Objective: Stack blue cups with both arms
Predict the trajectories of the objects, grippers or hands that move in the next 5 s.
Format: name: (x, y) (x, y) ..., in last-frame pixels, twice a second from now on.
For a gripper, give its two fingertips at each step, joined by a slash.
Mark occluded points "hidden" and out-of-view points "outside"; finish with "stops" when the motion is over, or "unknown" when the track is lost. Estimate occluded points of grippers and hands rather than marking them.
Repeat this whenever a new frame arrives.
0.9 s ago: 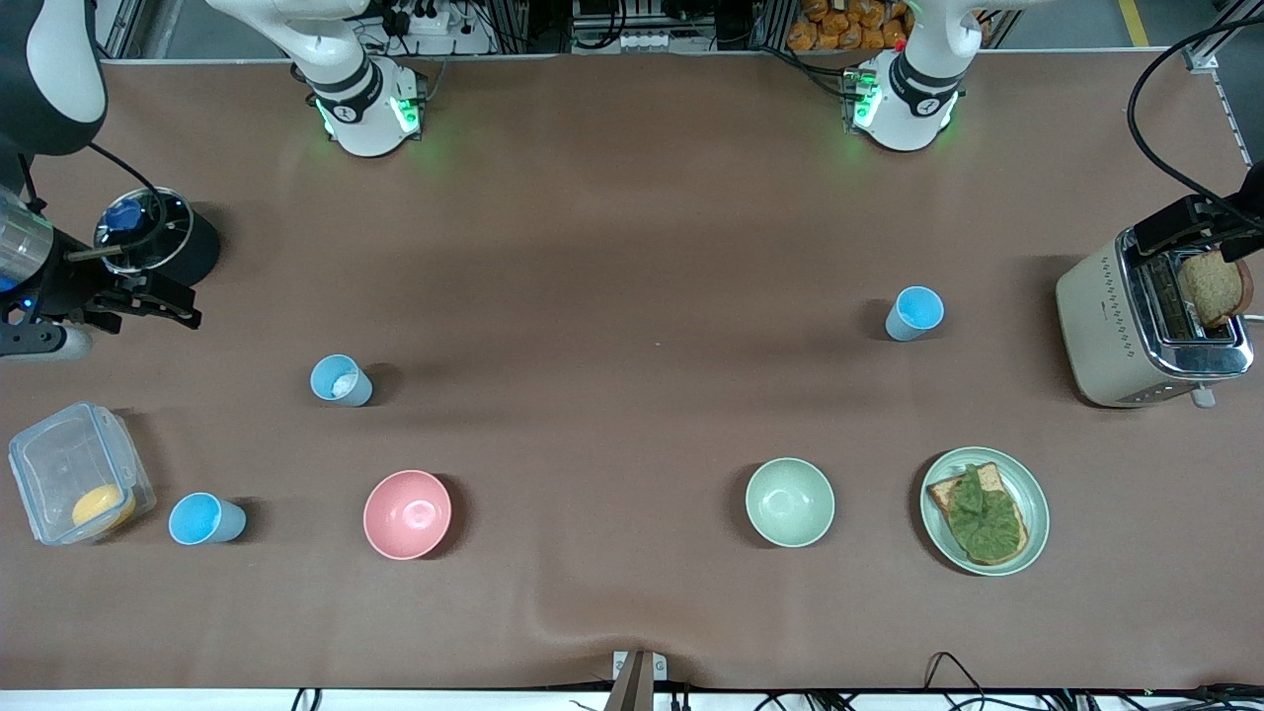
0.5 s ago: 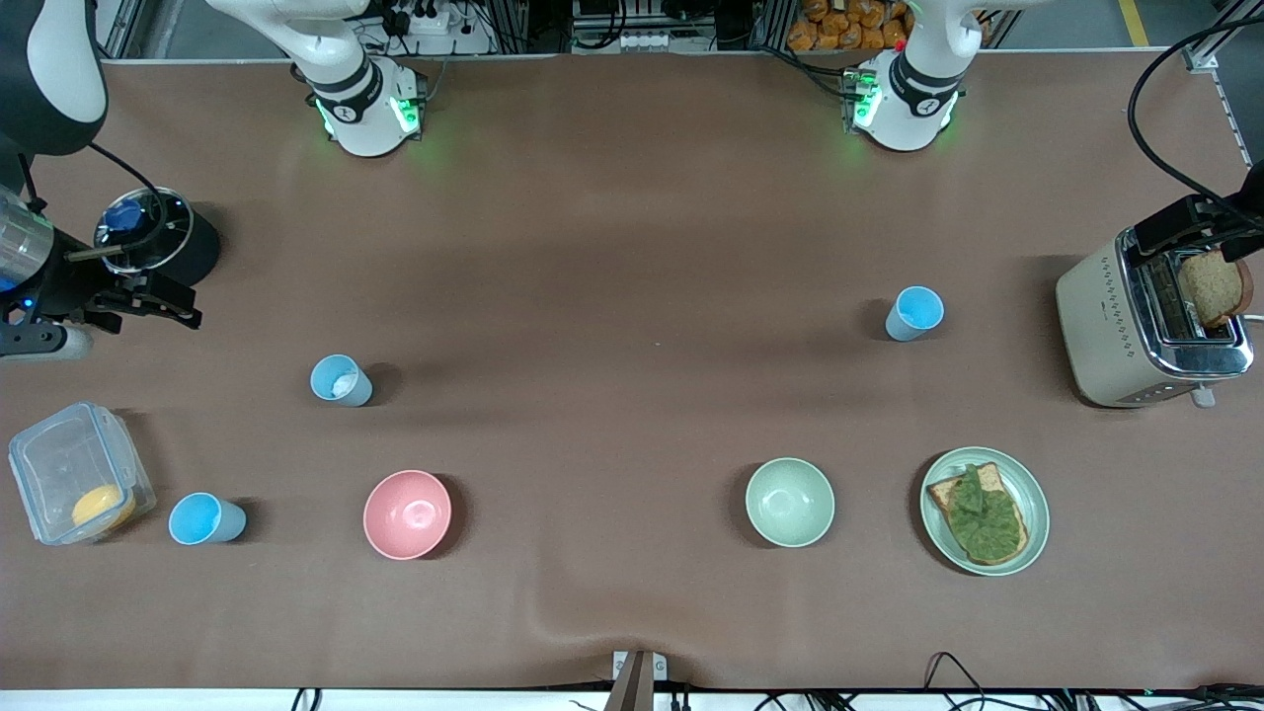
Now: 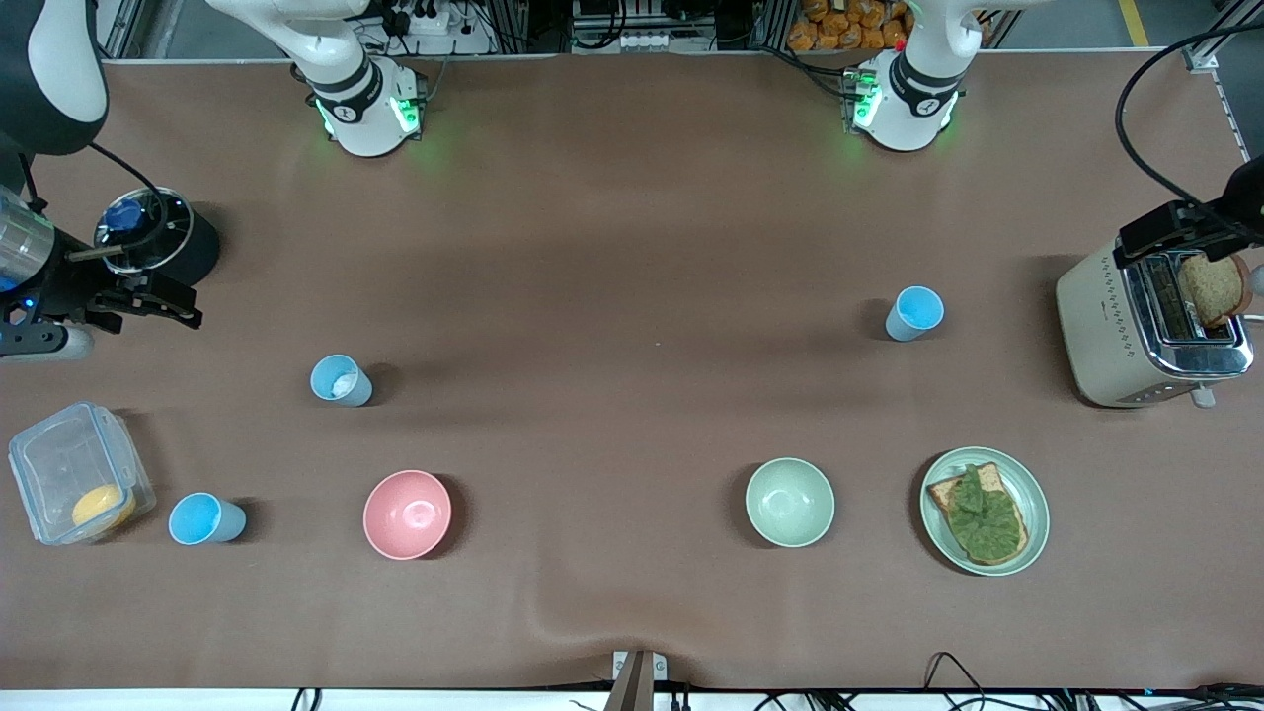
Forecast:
pale blue cup: (340, 379) (340, 379) (340, 379) (340, 379) (343, 379) (342, 375) (359, 369) (479, 348) (618, 313) (634, 312) (629, 316)
bright blue cup: (914, 312) (914, 312) (914, 312) (914, 312) (914, 312) (914, 312) (914, 312) (914, 312) (918, 334) (898, 338) (875, 339)
robot's left gripper: (1120, 262)/(1203, 254) (1069, 260)/(1143, 252) (1020, 268)/(1085, 261) (991, 274)/(1049, 266) (958, 303)/(1013, 293) (932, 316)/(984, 308) (917, 318)/(967, 309) (919, 320)/(941, 316) (933, 333)/(935, 333) (926, 339)/(927, 338) (906, 336)/(907, 335)
robot's right gripper: (123, 326)/(197, 322) (146, 329)/(219, 322) (190, 355)/(256, 349) (255, 384)/(310, 380) (287, 383)/(336, 379) (318, 377)/(329, 376) (325, 371)/(328, 371) (459, 352)/(461, 352) (612, 309)/(614, 309) (613, 311)/(615, 311) (598, 316)/(627, 317)

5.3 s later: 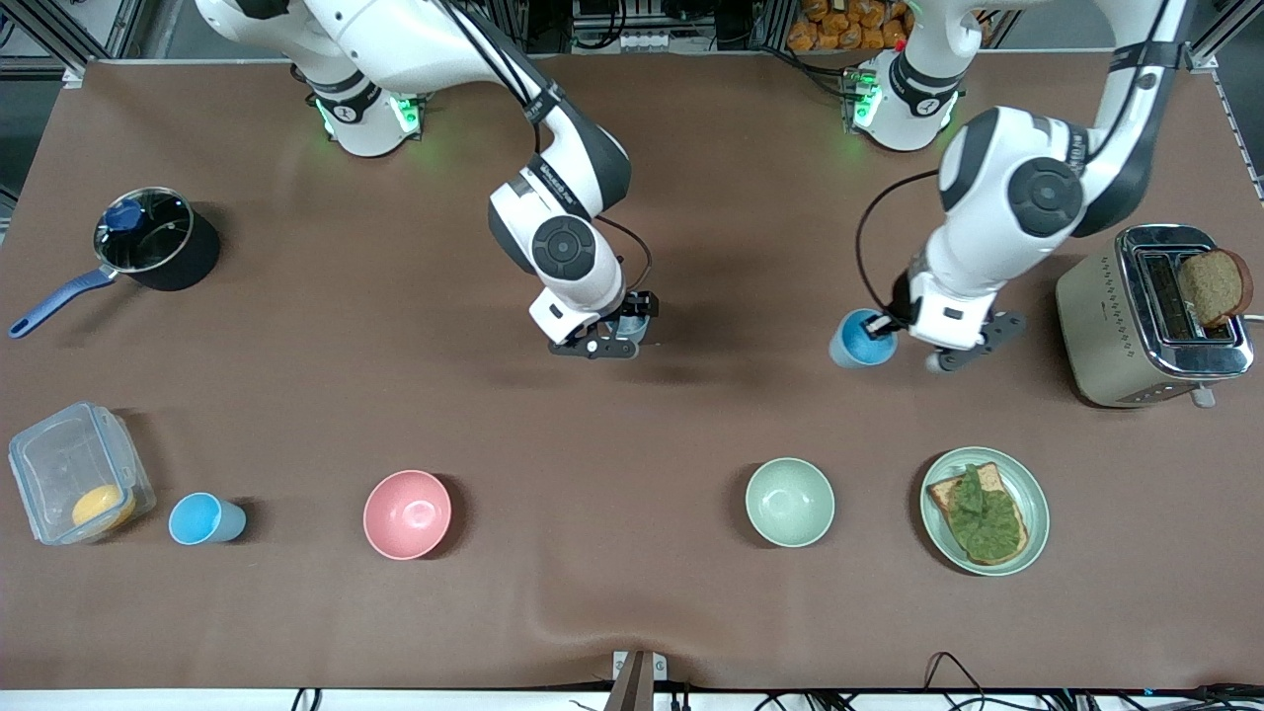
bright blue cup: (861, 340) (759, 324) (667, 313) (630, 308) stops
robot's left gripper: (879, 334)/(880, 333) (773, 316)/(775, 315) (677, 307)/(678, 306) (647, 290)/(648, 289) (647, 288)/(648, 287) (643, 294)/(650, 288) (637, 328)/(676, 296) (787, 399)/(834, 356) (966, 345)/(1034, 311) (1053, 252)/(1140, 234) (1090, 220)/(1176, 207)
robot's right gripper: (589, 312)/(640, 314) (504, 329)/(564, 329) (351, 390)/(415, 384) (164, 369)/(235, 362) (103, 320)/(176, 316) (75, 307)/(153, 293) (83, 293)/(160, 280) (65, 287)/(142, 278) (61, 276)/(142, 272) (62, 276)/(143, 272) (79, 278)/(160, 271)

